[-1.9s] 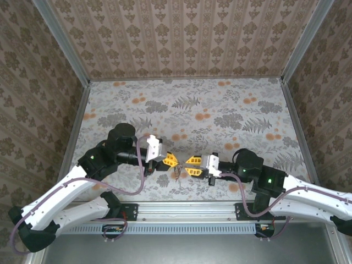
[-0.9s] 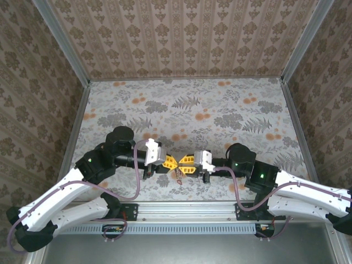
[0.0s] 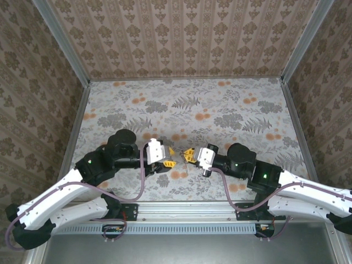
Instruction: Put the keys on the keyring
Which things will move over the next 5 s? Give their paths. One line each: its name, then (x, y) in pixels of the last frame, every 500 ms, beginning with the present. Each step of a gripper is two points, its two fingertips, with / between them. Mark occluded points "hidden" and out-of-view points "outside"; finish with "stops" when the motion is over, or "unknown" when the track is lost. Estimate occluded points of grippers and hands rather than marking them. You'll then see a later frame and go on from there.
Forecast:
metal keyring plate: (185, 162) (184, 163) (183, 164) (184, 168) (181, 177) (186, 172) (184, 167) (184, 167) (186, 167) (184, 169) (182, 174)
key with red tag: (186, 171) (186, 172) (185, 173) (185, 175) (174, 175) (183, 177) (177, 173) (178, 171) (190, 177) (182, 177) (172, 180)
robot's left gripper: (174, 155)/(175, 163) (179, 153)/(180, 160) (179, 156)/(179, 156) (179, 161)/(179, 161) (180, 166)/(180, 166) (180, 157)/(180, 164) (183, 152)/(184, 160) (184, 153)/(184, 154) (183, 155)/(183, 155) (181, 157)/(181, 157) (183, 162)/(183, 162)
robot's right gripper: (185, 154)/(185, 154) (182, 154)/(182, 153) (182, 156)/(182, 155) (181, 165)/(182, 160) (182, 166)/(182, 164) (187, 158)/(187, 157) (186, 152)/(186, 152) (187, 153)/(187, 153) (187, 156)/(188, 155) (187, 161)/(188, 156) (185, 163)/(187, 158)

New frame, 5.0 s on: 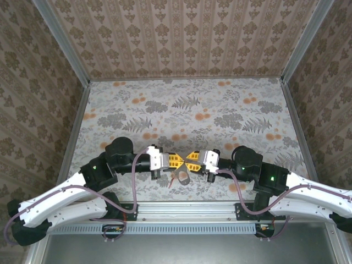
key with red tag: (172, 180) (163, 178) (173, 175) (182, 176) (185, 178) (186, 180) (188, 181) (186, 175) (185, 175) (186, 182) (184, 180)
robot's left gripper: (183, 162)/(183, 162) (184, 161)/(184, 161) (184, 157)/(185, 165) (184, 155)/(185, 162) (184, 159)/(184, 159) (183, 163)/(183, 163) (186, 162)/(186, 162) (186, 156)/(186, 163) (186, 156)/(187, 162) (186, 161)/(186, 161) (187, 163)/(187, 163)

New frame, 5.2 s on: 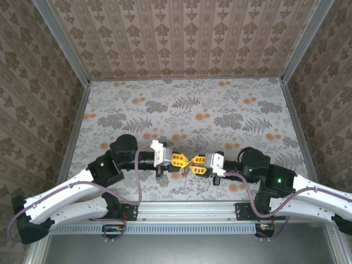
metal keyring plate: (186, 172) (185, 171) (184, 169) (183, 170) (179, 173) (182, 175) (187, 177) (191, 173) (181, 176) (187, 175) (188, 175)
key with red tag: (185, 181) (183, 179) (181, 177) (182, 177) (169, 174) (170, 176) (176, 179) (189, 184) (169, 175) (193, 184) (194, 178)
robot's right gripper: (189, 167)/(190, 162) (192, 168)/(193, 160) (196, 166)/(198, 159) (191, 164)/(192, 160) (188, 163)/(188, 160) (186, 164)/(187, 161) (187, 165)/(188, 160) (199, 164)/(201, 154) (190, 167)/(192, 159) (191, 168)/(193, 159) (189, 165)/(189, 163)

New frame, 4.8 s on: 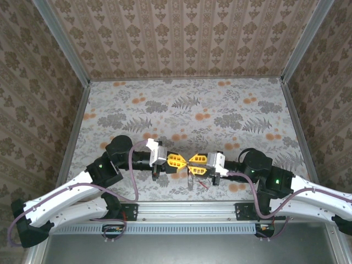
metal keyring plate: (190, 178) (184, 171) (187, 173) (189, 175) (185, 181) (184, 179) (182, 176) (179, 173) (183, 164) (188, 156) (187, 158)
key with red tag: (202, 184) (180, 170) (189, 174) (197, 178) (177, 186) (178, 180) (183, 181) (188, 183) (180, 177) (172, 171) (171, 171)
key with red and white tag: (189, 170) (186, 166) (186, 166) (186, 166) (184, 160) (185, 163) (185, 164) (184, 165) hidden hidden hidden
robot's left gripper: (186, 164)/(186, 164) (186, 157)/(186, 163) (185, 160)/(186, 162) (185, 163)/(185, 163) (186, 168)/(186, 168) (183, 166)/(183, 166) (182, 166)/(182, 166) (179, 158)/(179, 158) (175, 150)/(175, 150) (186, 141)/(186, 141) (194, 141)/(194, 141)
robot's right gripper: (188, 167)/(189, 161) (188, 160)/(188, 159) (187, 162)/(187, 161) (188, 165)/(189, 159) (185, 170)/(186, 164) (189, 169)/(189, 164) (191, 169)/(192, 159) (191, 165)/(196, 152) (196, 145)/(213, 130) (213, 137)/(234, 128) (214, 137)/(234, 130)

